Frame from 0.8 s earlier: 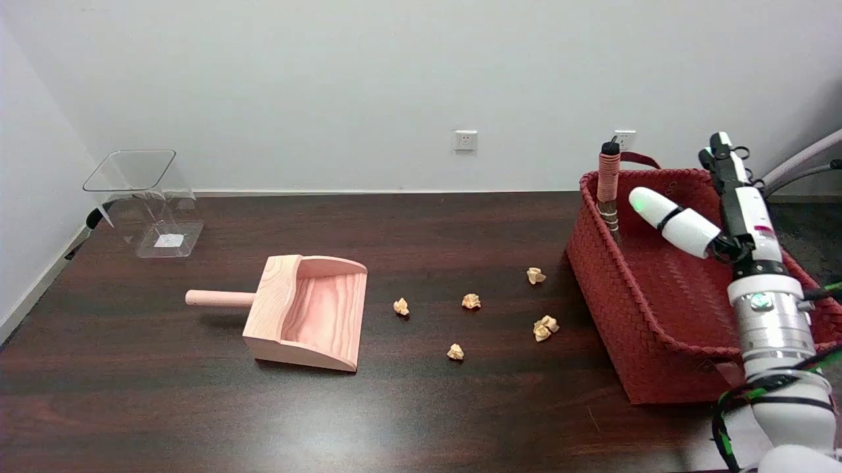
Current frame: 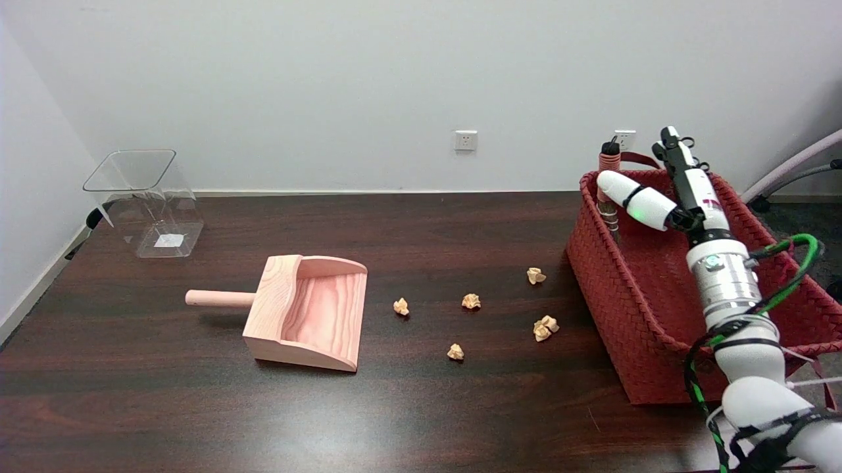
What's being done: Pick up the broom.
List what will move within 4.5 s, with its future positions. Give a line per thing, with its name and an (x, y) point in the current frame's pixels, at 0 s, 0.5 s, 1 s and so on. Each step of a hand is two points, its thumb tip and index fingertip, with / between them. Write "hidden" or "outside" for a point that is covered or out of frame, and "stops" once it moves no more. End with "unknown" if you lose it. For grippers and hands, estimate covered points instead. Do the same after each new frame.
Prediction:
small straw broom with pink handle: (609, 210) (609, 208) (609, 206) (616, 208) (632, 216) (648, 223) (663, 212) (679, 195) (683, 171) (671, 136)
white robot hand: (604, 179)/(668, 130) (591, 173)/(648, 128) (578, 167)/(628, 126) (575, 160)/(619, 129) (587, 152)/(626, 140) (599, 144)/(633, 150) (623, 118)/(651, 132) (651, 88)/(673, 106) (664, 52)/(683, 74) (658, 9)/(676, 33)

